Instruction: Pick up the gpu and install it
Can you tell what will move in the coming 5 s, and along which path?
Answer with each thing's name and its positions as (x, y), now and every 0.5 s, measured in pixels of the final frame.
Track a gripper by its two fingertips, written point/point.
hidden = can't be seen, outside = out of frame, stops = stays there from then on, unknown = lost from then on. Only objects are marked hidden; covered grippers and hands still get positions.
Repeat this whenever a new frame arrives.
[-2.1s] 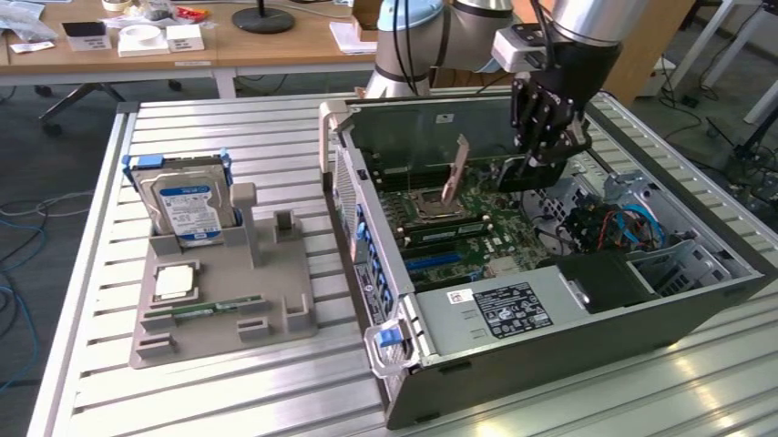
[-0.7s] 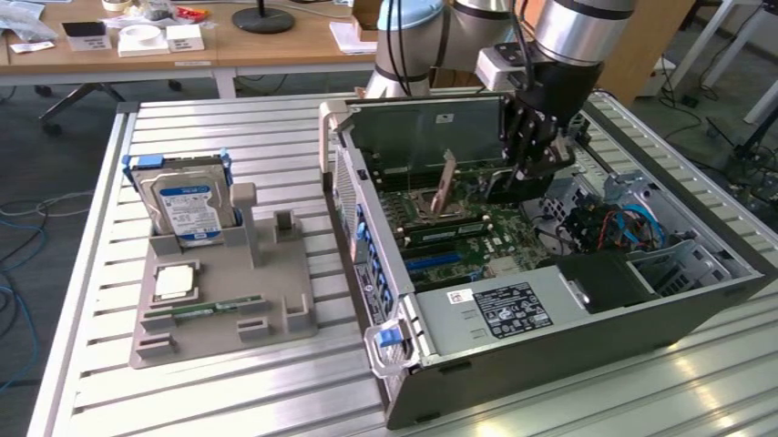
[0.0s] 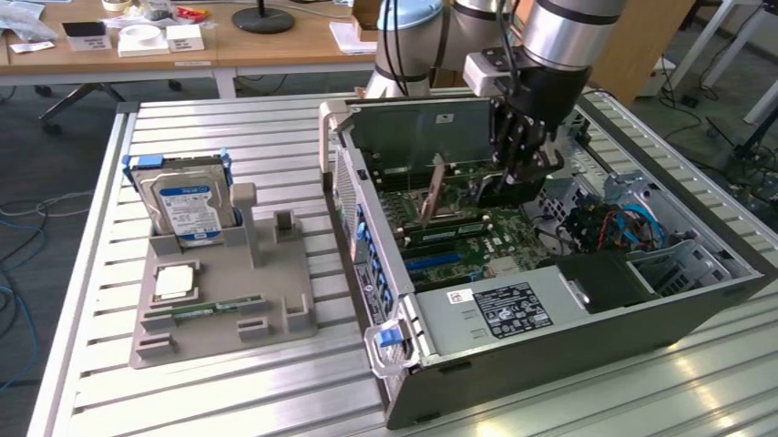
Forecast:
graphics card with metal bracket: (485, 192) (480, 197) (475, 202) (469, 206) (468, 207) (466, 208) (463, 213) (460, 216) (456, 218) (453, 222) (451, 224)
gripper: (497, 182)/(503, 191) (494, 187)/(499, 196) (489, 192)/(494, 201) (484, 196)/(489, 206) (483, 198)/(488, 207) (480, 199)/(485, 209) (477, 204)/(482, 213) (474, 208)/(479, 217) (470, 210)/(475, 220) (467, 213)/(472, 223) (466, 214)/(470, 224)

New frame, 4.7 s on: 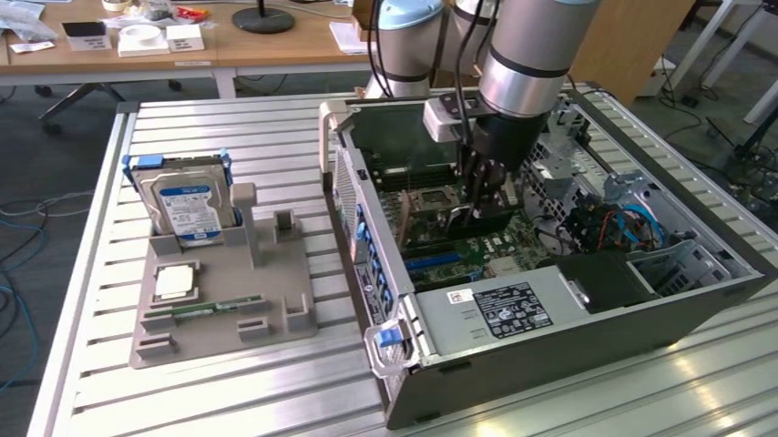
graphics card with metal bracket: (452, 223) (450, 225) (448, 226) (447, 227) (446, 229) (445, 231) stops
gripper: (467, 213)/(471, 223) (465, 214)/(469, 224) (463, 215)/(468, 225) (462, 217)/(467, 226) (461, 219)/(466, 229) (459, 221)/(464, 231) (457, 222)/(462, 232) stops

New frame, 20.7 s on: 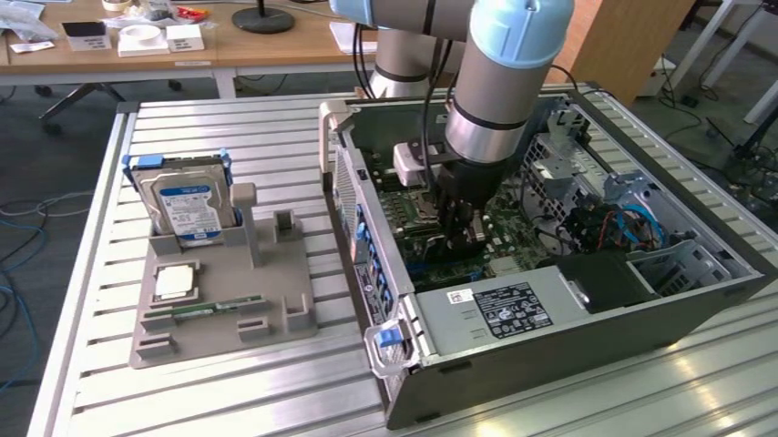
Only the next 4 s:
gripper: (442, 242)/(447, 252) (442, 243)/(446, 252) (442, 243)/(446, 253) (442, 243)/(446, 253) (439, 235)/(449, 259) (438, 231)/(451, 262) (439, 229)/(452, 260) (441, 221)/(455, 252) (444, 213)/(458, 244)

